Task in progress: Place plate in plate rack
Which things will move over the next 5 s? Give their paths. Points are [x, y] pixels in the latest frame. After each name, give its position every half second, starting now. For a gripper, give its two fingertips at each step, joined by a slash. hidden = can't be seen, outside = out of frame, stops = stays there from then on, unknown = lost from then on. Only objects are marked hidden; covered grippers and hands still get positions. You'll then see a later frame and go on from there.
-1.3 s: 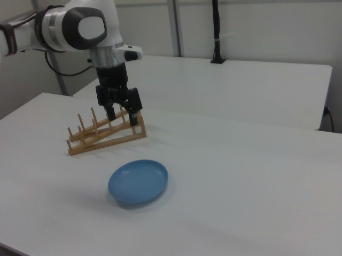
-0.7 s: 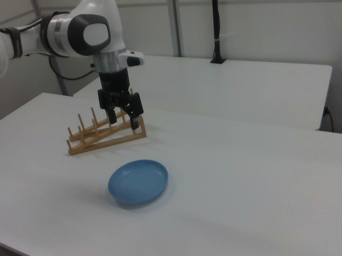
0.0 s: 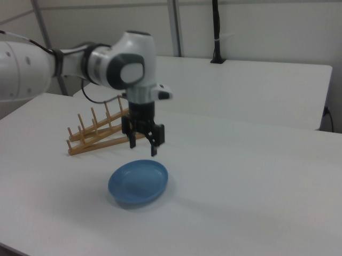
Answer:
blue plate: [138, 182] [138, 182] [140, 178] [142, 171] [146, 143] [145, 96] [129, 66] [124, 73] [122, 85] [119, 97] [119, 101]
gripper: [152, 154]/[132, 147] [166, 181]/[149, 176] [165, 188]/[158, 185] [164, 185]/[161, 184] [171, 134]/[170, 134] [167, 83]/[165, 83] [138, 53]/[137, 54] [123, 60]/[122, 61] [120, 74]/[119, 75] [122, 86]/[121, 87] [125, 87]/[117, 93]

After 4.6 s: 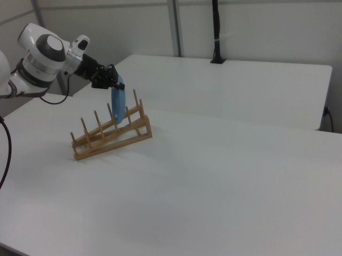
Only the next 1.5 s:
gripper: [122, 87]/[121, 88] [125, 88]/[115, 93] [105, 105]/[90, 102] [102, 112]/[85, 108]

